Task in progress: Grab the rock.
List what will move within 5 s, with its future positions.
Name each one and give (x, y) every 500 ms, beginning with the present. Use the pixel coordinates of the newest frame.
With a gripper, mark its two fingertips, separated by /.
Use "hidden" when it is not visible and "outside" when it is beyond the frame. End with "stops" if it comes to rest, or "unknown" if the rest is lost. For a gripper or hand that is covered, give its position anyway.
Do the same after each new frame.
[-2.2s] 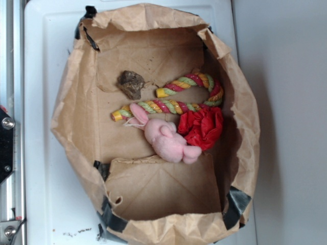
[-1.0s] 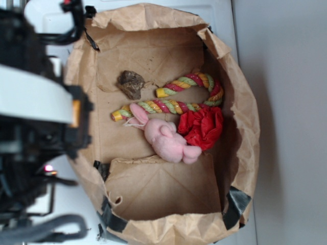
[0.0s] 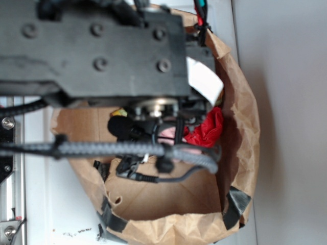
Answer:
black robot gripper: (156, 138)/(169, 69) (158, 134)/(172, 67) (159, 128)/(173, 64) (155, 114)/(174, 57) (144, 92)/(168, 42) (135, 79)/(161, 33) (123, 84)/(149, 40) (112, 86)/(137, 40) (109, 96)/(135, 51) (112, 105)/(141, 63) (123, 104)/(151, 63)

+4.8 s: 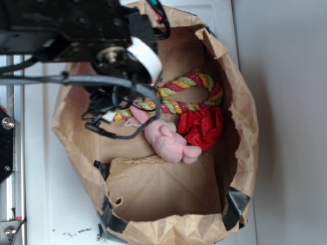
black robot gripper: (119, 104)/(147, 63) (130, 103)/(156, 63) (125, 109)/(153, 75) (122, 107)/(148, 76) (123, 108)/(148, 76) (122, 104)/(149, 74) (121, 98)/(148, 68) (118, 95)/(144, 68) (114, 96)/(137, 69) stops

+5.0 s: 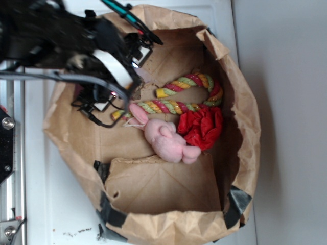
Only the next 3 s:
black robot gripper: (115, 96)/(137, 68) (119, 97)/(142, 71) (119, 97)/(139, 74) (121, 94)/(136, 70) (122, 90)/(133, 67) (122, 85)/(130, 61) (121, 77)/(127, 55)

